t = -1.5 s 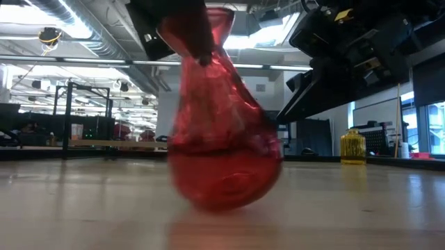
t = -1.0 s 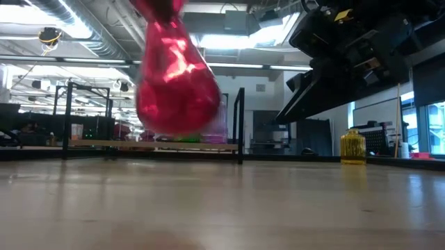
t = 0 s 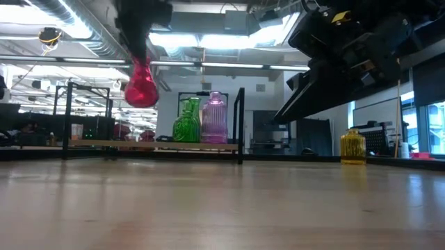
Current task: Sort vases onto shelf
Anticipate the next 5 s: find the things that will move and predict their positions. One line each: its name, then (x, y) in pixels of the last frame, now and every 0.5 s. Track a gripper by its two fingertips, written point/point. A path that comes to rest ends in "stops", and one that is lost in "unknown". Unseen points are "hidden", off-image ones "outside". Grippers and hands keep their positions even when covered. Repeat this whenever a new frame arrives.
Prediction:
red bulb-shaped vase: (141, 81) (150, 99) (159, 118) (162, 125) stops
robot's left gripper: (144, 66)/(144, 65) (160, 89)/(160, 89) (162, 112)/(162, 112) (162, 114)/(163, 114) (161, 117)/(164, 114) (162, 116)/(165, 114) (168, 106)/(171, 104) (190, 59)/(192, 56) outside outside outside
robot's right gripper: (282, 120)/(277, 122) (283, 121)/(277, 121) (283, 121)/(277, 122) (283, 121)/(277, 122) (283, 121)/(277, 122) (283, 121)/(277, 122) (282, 121)/(277, 122) (282, 120)/(276, 121) (308, 95)/(299, 99) outside outside

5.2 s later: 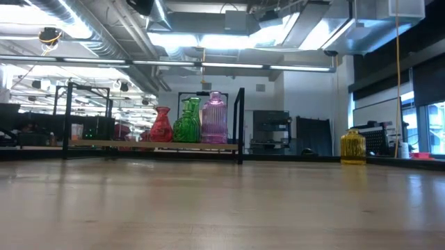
tall red ribbed bottle vase: hidden hidden hidden hidden hidden hidden hidden hidden (428, 85) (302, 108) (281, 124)
robot's right gripper: outside outside outside outside outside outside outside outside (430, 10)/(429, 11) (304, 56)/(303, 56) (281, 77)/(280, 77)

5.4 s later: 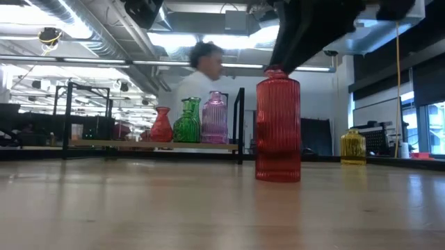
tall red ribbed bottle vase: (278, 125) (278, 125) (278, 125) (278, 125) (278, 125) (278, 125) (279, 125) (279, 125) (272, 109) (251, 86) (175, 47)
robot's left gripper: outside outside (235, 14)/(238, 2) (249, 31)/(253, 18) (259, 38)/(269, 17) (285, 59)/(300, 44) (282, 72)/(296, 59) (282, 82)/(297, 71) (282, 83)/(293, 76) (259, 43)/(268, 32) (188, 13)/(194, 5)
robot's right gripper: (284, 70)/(275, 67) (351, 5)/(330, 11) (409, 75)/(385, 78) (391, 107)/(372, 105) (392, 103)/(373, 106) (393, 127)/(375, 126) (390, 127)/(372, 125) stops

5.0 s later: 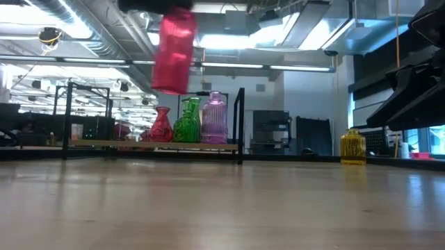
tall red ribbed bottle vase: (175, 47) (140, 61) (141, 99) (152, 107) (163, 115) stops
robot's left gripper: (188, 13)/(194, 5) (148, 35)/(158, 33) (151, 76)/(161, 77) (166, 77)/(176, 78) (165, 92)/(174, 92) (162, 97)/(170, 96) (163, 99)/(171, 98) (163, 98)/(172, 97) (163, 97)/(174, 95) (164, 70)/(174, 66) (187, 36)/(188, 23)
robot's right gripper: (389, 127)/(371, 124) (389, 127)/(371, 125) (385, 127)/(369, 124) (385, 128)/(370, 125) (382, 127)/(367, 124) (381, 127)/(367, 123) (376, 124)/(364, 121) (376, 125)/(364, 121) (376, 126)/(364, 121) (377, 126)/(364, 122) (379, 90)/(363, 87)

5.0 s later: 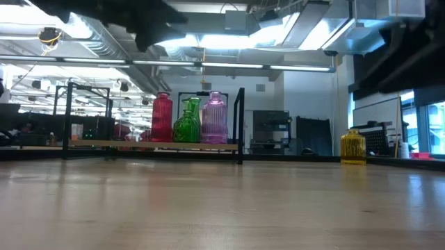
wide red long-necked bottle vase: hidden hidden hidden hidden hidden hidden hidden (442, 138) (409, 115) (327, 111) (296, 123)
robot's left gripper: (187, 36)/(188, 23) (203, 12)/outside (201, 7)/outside (200, 10)/outside (200, 11)/outside (200, 11)/outside (200, 11)/outside (200, 11)/outside (200, 11)/outside (200, 14)/outside (199, 16)/(199, 1)
robot's right gripper: (379, 90)/(363, 87) outside/(424, 30) outside outside outside outside outside outside (434, 66)/(422, 74) (335, 70)/(329, 76) (295, 97)/(291, 100)

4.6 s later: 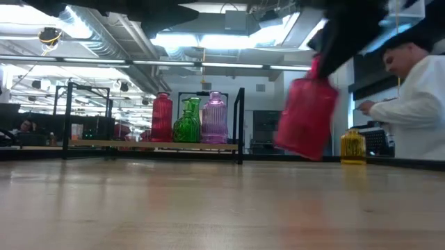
wide red long-necked bottle vase: (308, 111) (293, 126) (287, 132) (287, 132) (287, 132) (287, 132) (287, 132) (287, 132) (287, 132) (286, 132) (252, 88)
robot's left gripper: (200, 14)/outside (199, 17)/(199, 1) (199, 17)/(199, 2) (199, 17)/(199, 2) (204, 26)/(204, 11) (244, 53)/(249, 40) (278, 73)/(290, 61) (284, 97)/(297, 88) (285, 100)/(295, 93) (286, 95)/(293, 91) (258, 53)/(264, 47)
robot's right gripper: (319, 77)/(314, 81) (294, 100)/(290, 102) (290, 102)/(286, 105) (283, 90)/(276, 96) (314, 40)/(300, 53) (368, 96)/(349, 103) (371, 126)/(354, 129) (369, 129)/(353, 131) stops

